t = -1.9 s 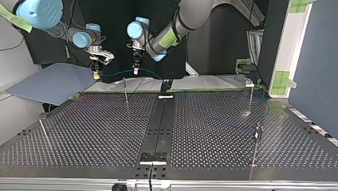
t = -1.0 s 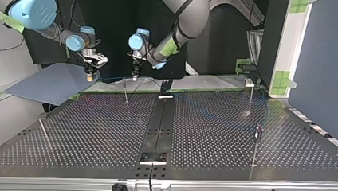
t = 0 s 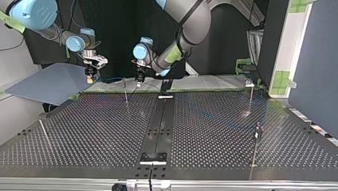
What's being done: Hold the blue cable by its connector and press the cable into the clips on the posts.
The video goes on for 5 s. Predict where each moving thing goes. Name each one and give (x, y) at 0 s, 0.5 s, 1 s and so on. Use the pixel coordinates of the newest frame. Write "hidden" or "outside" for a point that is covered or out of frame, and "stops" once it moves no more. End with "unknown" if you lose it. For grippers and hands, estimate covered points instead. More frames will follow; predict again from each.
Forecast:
robot's left gripper: (139, 86) (143, 87) (143, 91) (143, 94) (142, 96) (146, 99) (144, 94) (134, 90) (133, 85) (134, 82) (130, 77)
robot's right gripper: (92, 80) (91, 82) (93, 83) (90, 87) (87, 92) (85, 94) (85, 95) (86, 94) (88, 94) stops

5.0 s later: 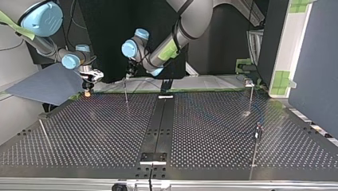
robot's left gripper: (130, 77) (126, 74) (126, 74) (126, 73) (129, 71) (134, 72) (126, 64) (123, 65) (123, 68) (120, 67) (123, 65)

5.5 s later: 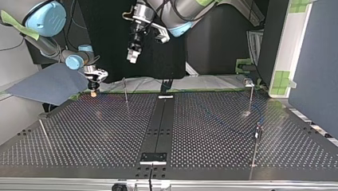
robot's left gripper: (132, 60) (141, 56) (153, 48) (165, 41) (174, 31) (183, 23) (179, 26) stops
robot's right gripper: (96, 93) (97, 93) (98, 93) (99, 93) (95, 94) (88, 92) stops

